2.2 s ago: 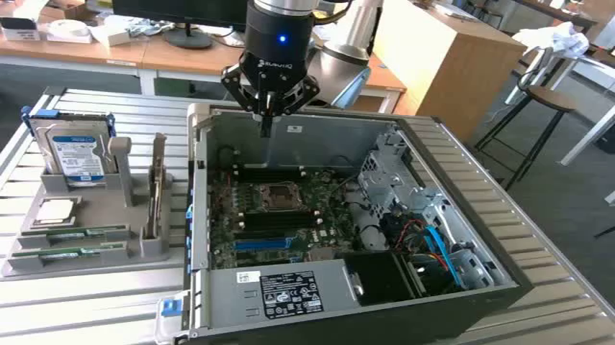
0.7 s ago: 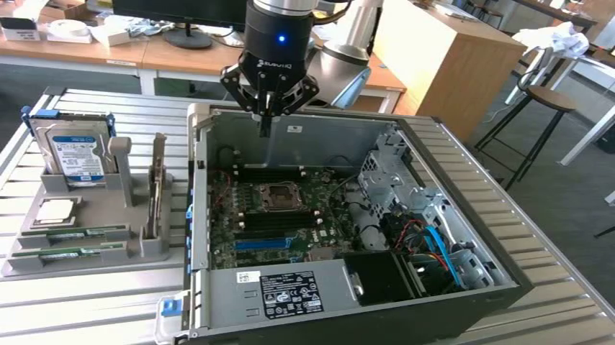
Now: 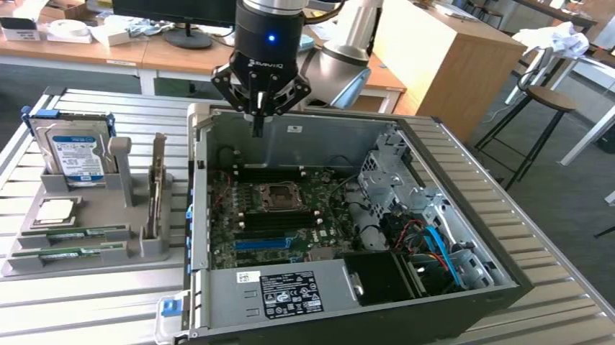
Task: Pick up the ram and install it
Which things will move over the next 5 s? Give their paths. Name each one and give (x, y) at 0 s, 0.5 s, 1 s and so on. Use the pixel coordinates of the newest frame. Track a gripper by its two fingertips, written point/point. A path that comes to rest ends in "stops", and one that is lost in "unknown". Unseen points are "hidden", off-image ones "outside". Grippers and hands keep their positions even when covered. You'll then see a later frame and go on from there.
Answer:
gripper: (257, 133)/(256, 133) (250, 134)/(250, 134) (244, 134)/(244, 134) (234, 134)/(233, 134) (219, 134)/(219, 134) (204, 133)/(204, 133) (191, 133)/(190, 133) (178, 133)/(178, 133) (164, 133)/(164, 133) (152, 133)/(152, 133) (140, 133)/(139, 133)

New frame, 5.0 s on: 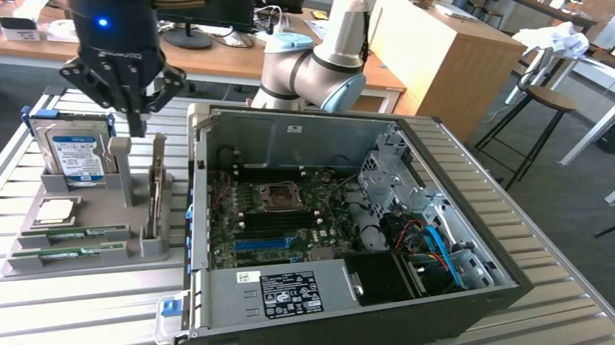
gripper: (140, 133)/(139, 133) (127, 132)/(126, 132) (115, 132)/(115, 132) (106, 133)/(106, 133) (97, 133)/(97, 133) (86, 133)/(86, 133) (77, 133)/(77, 133) (72, 134)/(72, 134) stops

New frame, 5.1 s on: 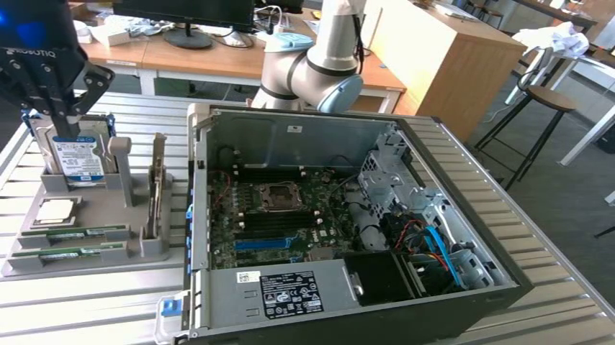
gripper: (70, 136)/(70, 136) (69, 139)/(69, 139) (67, 143)/(67, 143) stops

